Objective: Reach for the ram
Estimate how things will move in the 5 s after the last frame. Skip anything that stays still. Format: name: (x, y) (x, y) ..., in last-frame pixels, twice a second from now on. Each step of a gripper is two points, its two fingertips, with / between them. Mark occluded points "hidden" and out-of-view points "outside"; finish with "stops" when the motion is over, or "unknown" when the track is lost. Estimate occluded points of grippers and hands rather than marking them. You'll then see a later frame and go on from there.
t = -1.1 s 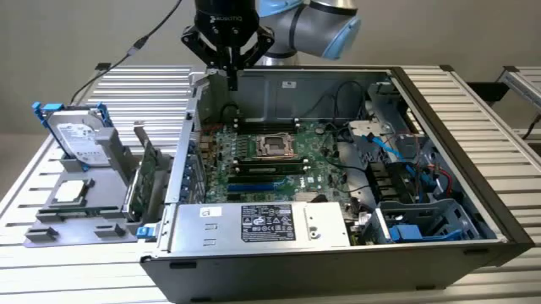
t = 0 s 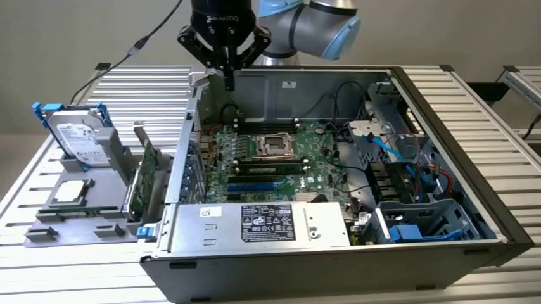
gripper: (231, 88)/(231, 88) (217, 89)/(217, 89) (203, 91)/(202, 91) (188, 95)/(188, 95) (174, 98)/(173, 98) (159, 102)/(159, 102) (149, 106)/(148, 106) (138, 110)/(138, 110) (128, 114)/(128, 114) (118, 118)/(117, 118) (107, 122)/(106, 122)

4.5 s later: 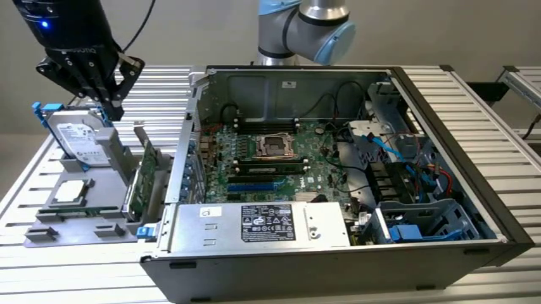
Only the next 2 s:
gripper: (118, 118)/(117, 118) (107, 122)/(106, 122) (96, 127)/(95, 127) (83, 132)/(83, 132) (70, 137)/(69, 137)

